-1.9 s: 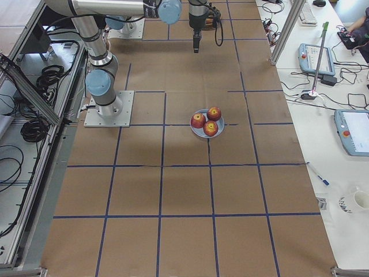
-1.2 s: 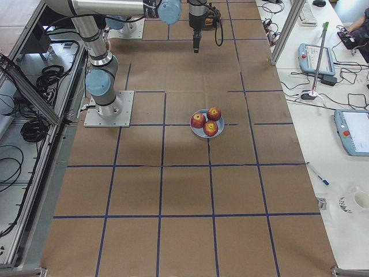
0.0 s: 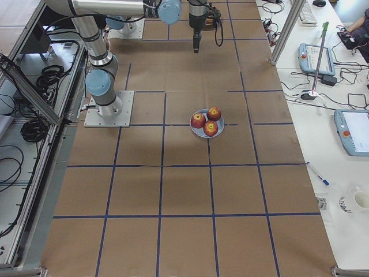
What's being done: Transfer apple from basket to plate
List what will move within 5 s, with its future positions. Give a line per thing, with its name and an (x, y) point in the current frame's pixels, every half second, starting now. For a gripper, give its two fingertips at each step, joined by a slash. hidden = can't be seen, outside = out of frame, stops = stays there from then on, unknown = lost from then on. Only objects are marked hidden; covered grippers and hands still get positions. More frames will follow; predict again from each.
red-yellow apple: hidden hidden hidden hidden hidden hidden hidden hidden hidden (206, 31) (206, 46)
robot's left gripper: outside/(189, 1) outside/(190, 0) outside outside/(205, 6) (208, 8)/(207, 14) (208, 12)/(207, 18) (207, 17)/(206, 23) (207, 16)/(207, 20) (209, 13)/(210, 19) (205, 35)/(207, 41) (205, 52)/(206, 58)

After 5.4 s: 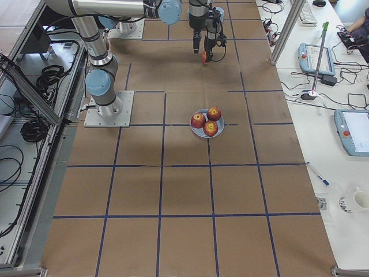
robot's left gripper: (206, 57)/(207, 63) (206, 56)/(207, 65) (206, 49)/(209, 58) (207, 16)/(208, 25) outside outside outside outside outside stops
robot's right gripper: (198, 41)/(196, 53) (198, 41)/(196, 53) (198, 41)/(196, 53) (197, 41)/(196, 53) (199, 41)/(198, 52) (206, 34)/(205, 44) (206, 37)/(205, 45) (207, 49)/(206, 57) (207, 55)/(206, 64) (207, 57)/(206, 65) (210, 56)/(209, 61)

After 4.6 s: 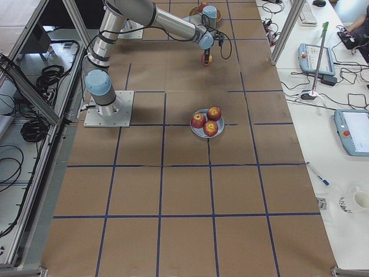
red-yellow apple: (206, 58) (207, 58) (212, 65) (215, 74) (211, 93) (209, 107) (209, 110) (210, 113) stops
robot's right gripper: (207, 58)/(206, 65) (210, 54)/(210, 60) (215, 52)/(215, 58) (215, 73)/(217, 80) (209, 97)/(211, 106) (208, 108)/(210, 116) (208, 111)/(209, 120) (209, 110)/(211, 121) (209, 105)/(212, 118) (202, 83)/(204, 96) (193, 52)/(192, 64)

